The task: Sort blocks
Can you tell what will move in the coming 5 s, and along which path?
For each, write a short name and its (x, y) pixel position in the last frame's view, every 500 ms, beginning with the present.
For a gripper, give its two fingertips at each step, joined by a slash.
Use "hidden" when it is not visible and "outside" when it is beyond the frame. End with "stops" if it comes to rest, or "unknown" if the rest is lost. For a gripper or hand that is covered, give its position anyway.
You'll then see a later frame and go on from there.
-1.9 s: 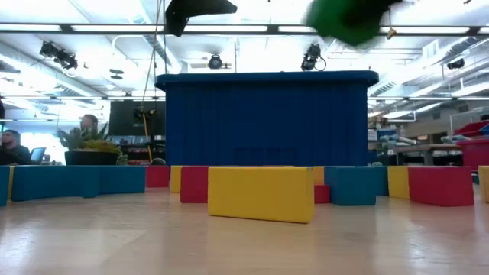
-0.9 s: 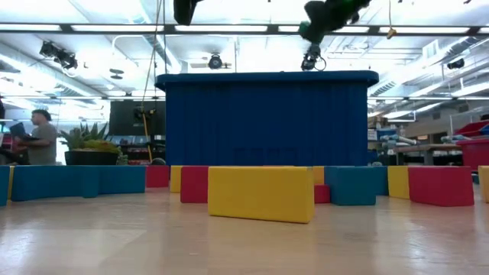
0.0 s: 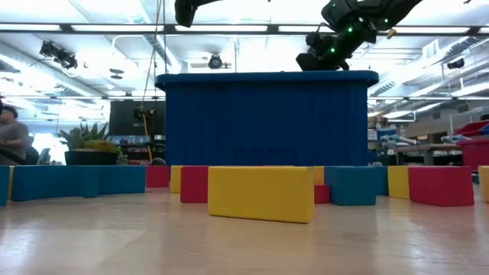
green block: hidden hidden hidden hidden hidden hidden hidden hidden hidden (352, 2) (319, 5)
right gripper: (306, 91)/(297, 81) (306, 77)/(296, 71) (284, 2)/(287, 0) outside outside outside outside outside outside (358, 3)/(350, 0) (322, 11)/(318, 0)

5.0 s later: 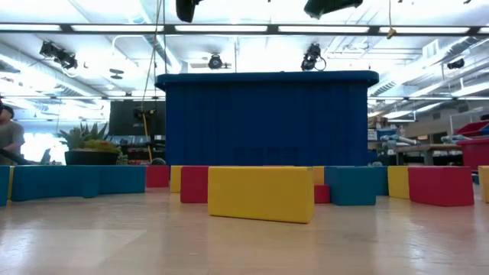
green block: (319, 5) (311, 53) hidden hidden hidden hidden hidden hidden hidden hidden hidden
left gripper: outside outside outside outside outside (235, 63)/(241, 52) (226, 131)/(233, 127) (226, 170)/(238, 166) (228, 184)/(249, 180) (237, 185)/(254, 181) (244, 185)/(255, 182)
right gripper: (322, 11)/(318, 0) (312, 58)/(306, 50) (300, 93)/(296, 86) (302, 76)/(297, 68) (301, 46)/(299, 38) (298, 8)/(303, 0) (298, 8)/(303, 0) (300, 13)/(301, 1) (300, 14)/(301, 2) stops

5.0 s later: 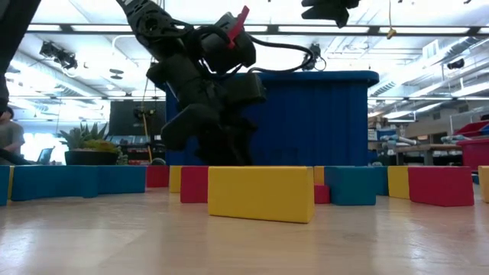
green block: hidden (278, 161) (291, 111) hidden hidden hidden hidden hidden hidden (288, 3) hidden
left gripper: (244, 185)/(255, 182) (260, 171)/(267, 165) (284, 115)/(289, 108) outside outside outside outside outside outside outside outside
right gripper: (302, 16)/(302, 4) (302, 17)/(302, 4) (318, 7)/(319, 2) outside outside outside outside outside outside (293, 0)/(290, 0) (299, 75)/(296, 68)

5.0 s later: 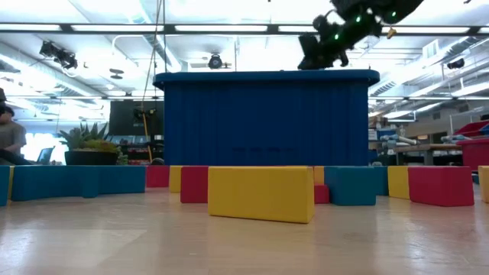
green block: hidden hidden hidden hidden hidden hidden hidden (246, 135) (249, 51) hidden hidden
left gripper: outside outside (209, 40)/(215, 24) (198, 109)/(204, 100) (196, 153)/(203, 148) (209, 161)/(216, 155) (222, 168)/(229, 163) (234, 138)/(240, 134) (244, 52)/(248, 50) outside outside
right gripper: (299, 75)/(296, 68) (301, 82)/(297, 68) (301, 35)/(297, 20) (300, 36)/(297, 21) (299, 37)/(297, 22) (299, 38)/(297, 23) (300, 39)/(298, 23) (297, 32)/(295, 19) (288, 12)/(288, 7) outside outside

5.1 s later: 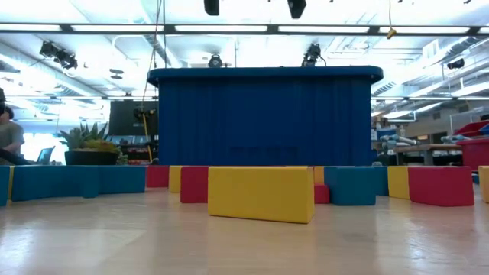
left gripper: outside outside outside outside (248, 29)/(257, 18) (248, 29)/(257, 18) (249, 28)/(257, 18) (250, 25)/(259, 14) (247, 20)/(253, 7) (228, 41)/(232, 29) (199, 100)/(203, 93)
right gripper: outside outside outside outside (281, 35)/(277, 27) (289, 43)/(284, 32) (296, 52)/(291, 37) (285, 5)/(289, 0) outside outside outside

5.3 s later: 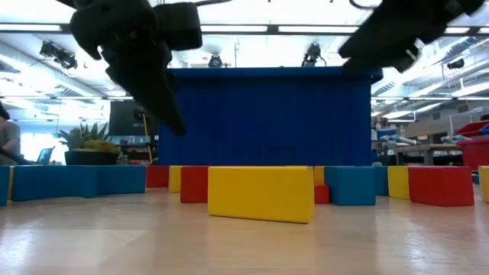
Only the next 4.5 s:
small yellow block: (183, 179) hidden hidden (192, 179) (226, 113) hidden hidden hidden hidden hidden
left gripper: (181, 136)/(186, 131) (191, 155)/(187, 150) (200, 175)/(186, 171) (202, 180)/(189, 176) (233, 112)/(221, 106) (235, 93)/(225, 87) (227, 89)/(219, 85) (220, 92)/(213, 90) (221, 90)/(208, 89) (222, 60)/(214, 60)
right gripper: (342, 70)/(338, 53) (352, 96)/(347, 78) (358, 122)/(355, 104) (360, 127)/(356, 109) (360, 127)/(357, 110) (360, 129)/(356, 112) (359, 130)/(355, 114) (359, 132)/(355, 117) (360, 134)/(356, 119) (363, 137)/(358, 121)

